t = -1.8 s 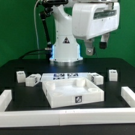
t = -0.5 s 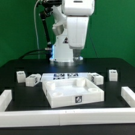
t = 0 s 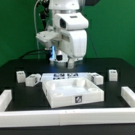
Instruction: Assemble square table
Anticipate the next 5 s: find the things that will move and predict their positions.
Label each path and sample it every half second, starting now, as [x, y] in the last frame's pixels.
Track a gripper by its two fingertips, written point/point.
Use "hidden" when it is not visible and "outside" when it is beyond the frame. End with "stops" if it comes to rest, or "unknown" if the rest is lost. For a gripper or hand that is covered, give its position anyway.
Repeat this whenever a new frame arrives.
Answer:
white square tabletop: [72, 91] [72, 91] [72, 91] [72, 91] [72, 91] [72, 91] [84, 96] [97, 99] [104, 100] [103, 100] [103, 100]
gripper: [72, 65]/[64, 59] [63, 74]/[55, 67] [63, 80]/[56, 73] [62, 87]/[57, 79] [60, 85]/[58, 82] [59, 84]/[58, 83] [69, 87]/[69, 86] [85, 92]/[84, 91] [91, 92]/[90, 91] [90, 95]/[88, 89] [91, 96]/[87, 87]

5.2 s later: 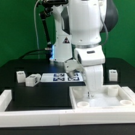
gripper: [91, 97]/[87, 87] [92, 93]/[89, 84] [99, 77]/[105, 70] [103, 76]/[114, 70] [109, 67]/[126, 65] [109, 68]/[126, 66] [107, 66]/[124, 65] [108, 67]/[125, 66] [107, 68]/[124, 68] [107, 69]/[124, 69] [108, 73]/[125, 73]

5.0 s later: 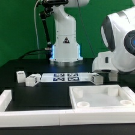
white table leg: [113, 75] [115, 75] [115, 73] [114, 63] [114, 55] [117, 46] [115, 55] [120, 58] [121, 65] [121, 67] [124, 76]
gripper: [108, 73]/[125, 73] [113, 73]/[120, 73] [113, 73]/[120, 73] [108, 54]/[116, 53] [111, 56]/[119, 55] [111, 43]/[121, 42] [109, 50]/[119, 48] [112, 52]/[123, 50] [114, 58]/[124, 57] [114, 60]/[124, 59] [120, 72]/[130, 71]

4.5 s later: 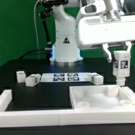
white table leg: [121, 67] [124, 76] [126, 85] [126, 91] [127, 91] stops
gripper: [114, 60]/[124, 59] [120, 72]/[130, 71] [119, 78]/[129, 76] [119, 85]/[129, 83] [115, 85]/[133, 82] [113, 86]/outside [114, 81]/outside [120, 84]/outside [119, 81]/outside [117, 86]/outside [122, 84]/outside

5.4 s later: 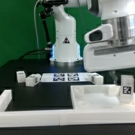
gripper: [121, 85]/[134, 84] [124, 84]/[132, 86] [120, 84]/outside [117, 85]/outside [116, 86]/outside [122, 84]/[134, 83] [122, 83]/[132, 85] [121, 83]/[132, 85] [115, 83]/outside [116, 86]/outside [122, 85]/[134, 83]

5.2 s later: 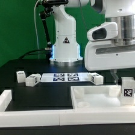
gripper: [122, 84]/[134, 83] [126, 82]/[134, 85] [126, 83]/[134, 86] [117, 85]/outside [114, 89]/outside [119, 89]/[134, 88] [120, 88]/[132, 89] [125, 87]/[130, 90] [125, 87]/[130, 91] [119, 86]/outside [117, 88]/outside

